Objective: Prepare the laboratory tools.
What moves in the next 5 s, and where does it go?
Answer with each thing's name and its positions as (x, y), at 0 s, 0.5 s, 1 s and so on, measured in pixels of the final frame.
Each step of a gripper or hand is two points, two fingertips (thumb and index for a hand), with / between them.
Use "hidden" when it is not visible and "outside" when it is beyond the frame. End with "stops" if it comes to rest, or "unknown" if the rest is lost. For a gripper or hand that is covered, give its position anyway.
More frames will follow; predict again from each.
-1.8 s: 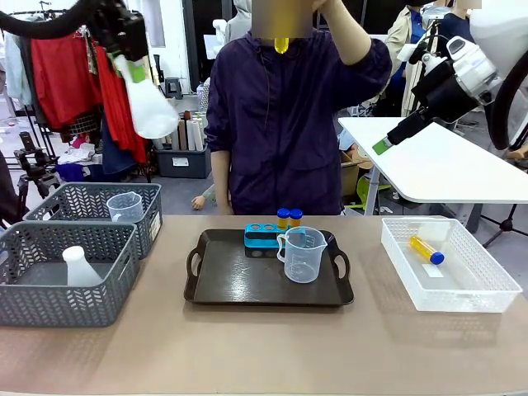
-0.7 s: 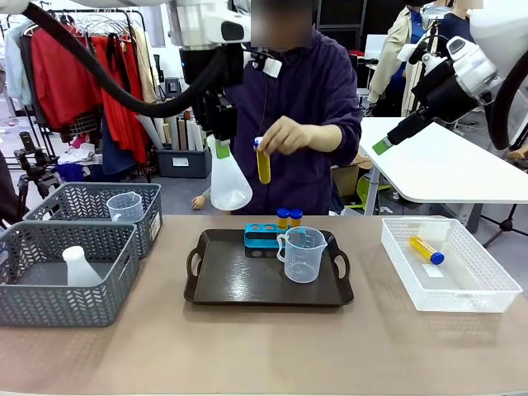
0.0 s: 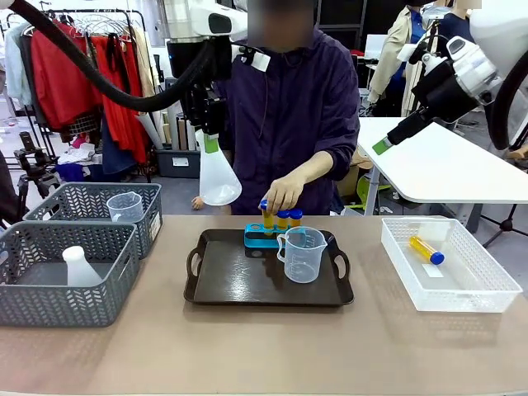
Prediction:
translucent white conical flask: (217, 170) (219, 172) (220, 173) (220, 174) (233, 195) (246, 217) (256, 237) (251, 250) (242, 257) (241, 260) (240, 261)
yellow test tube with blue cap: (426, 250) (426, 250) (426, 250) (426, 250) (426, 244) (426, 239) (410, 215) (341, 131) (302, 74) (296, 51) (294, 22)
hand on the right: (263, 200)/(269, 211) (262, 194)/(276, 204) (302, 205)/(311, 212) (341, 215)/(347, 221) (369, 222)/(379, 224) (398, 228)/(412, 226) (405, 211)/(419, 208) (341, 119)/(346, 114) (304, 67)/(304, 47) (298, 42)/(298, 21) (301, 14)/(298, 4)
robot's left gripper: (213, 152)/(205, 145) (215, 153)/(206, 147) (215, 153)/(207, 147) (216, 157)/(208, 150) (238, 179)/(232, 172) (247, 203)/(242, 195) (259, 223)/(254, 215) (253, 238)/(247, 230) (245, 243)/(240, 235) (245, 248)/(239, 240) (248, 245)/(238, 231)

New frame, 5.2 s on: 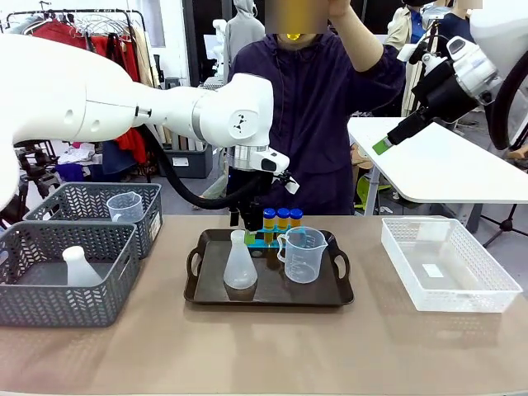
yellow test tube with blue cap: (294, 10) (292, 9) (290, 26) (279, 78) (252, 175) (253, 215) (255, 226) stops
hand on the right: (304, 2)/(299, 0) (302, 2)/(297, 0) (280, 8)/(295, 10) (272, 64)/(281, 54) (252, 168)/(245, 162) (252, 203)/(248, 202) (262, 200)/(267, 207) (322, 179)/(326, 186) (335, 214)/(341, 220) outside outside
robot's left gripper: (250, 243)/(238, 227) (254, 233)/(240, 219) (253, 236)/(239, 221) (243, 203)/(230, 187) (219, 177)/(211, 163) (199, 161)/(196, 146) (194, 153)/(193, 139) (196, 154)/(195, 140) (191, 138)/(192, 127) (189, 130)/(189, 119) (188, 128)/(188, 116)

